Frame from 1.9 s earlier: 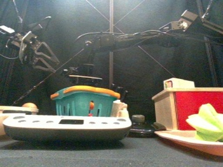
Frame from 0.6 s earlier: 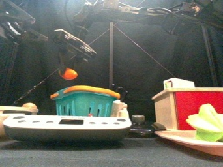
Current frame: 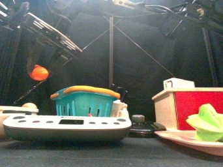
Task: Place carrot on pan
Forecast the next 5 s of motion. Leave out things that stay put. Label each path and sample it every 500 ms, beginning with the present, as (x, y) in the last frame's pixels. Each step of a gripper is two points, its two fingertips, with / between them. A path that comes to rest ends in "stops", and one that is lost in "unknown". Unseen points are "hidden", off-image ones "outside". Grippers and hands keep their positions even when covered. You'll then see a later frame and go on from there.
orange toy carrot: (39, 74) (15, 82) (12, 82) (10, 91) (5, 104) hidden hidden hidden (1, 117) stops
left gripper: (27, 5)/(39, 31) (31, 7)/(40, 31) (31, 7)/(40, 31) (31, 8)/(41, 31) (33, 9)/(43, 31) (33, 9)/(43, 31) (34, 10)/(44, 31) (35, 10)/(45, 31) (36, 11)/(46, 31) stops
right gripper: (30, 73)/(44, 78) (2, 81)/(24, 89) (0, 81)/(19, 91) (0, 91)/(18, 100) (0, 104)/(14, 113) (0, 104)/(12, 114) (0, 104)/(9, 115) (0, 105)/(7, 116) (0, 111)/(16, 122) (0, 113)/(17, 123) (0, 112)/(15, 121)

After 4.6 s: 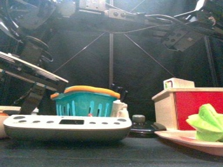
left gripper: (37, 12)/(47, 31) (38, 12)/(47, 32) (38, 12)/(48, 32) (39, 13)/(49, 32) (40, 13)/(50, 32) (41, 14)/(51, 33) (42, 16)/(52, 33) (42, 17)/(53, 34) (42, 18)/(53, 34) (43, 21)/(53, 36) (43, 23)/(53, 39)
right gripper: (0, 113)/(17, 123) (0, 112)/(15, 121) (0, 110)/(12, 120) (11, 104)/(26, 111) (31, 93)/(50, 97) (50, 82)/(74, 83) (67, 64)/(91, 64) (84, 43)/(104, 42) (95, 25)/(114, 26) (100, 16)/(118, 17) (117, 17)/(133, 17)

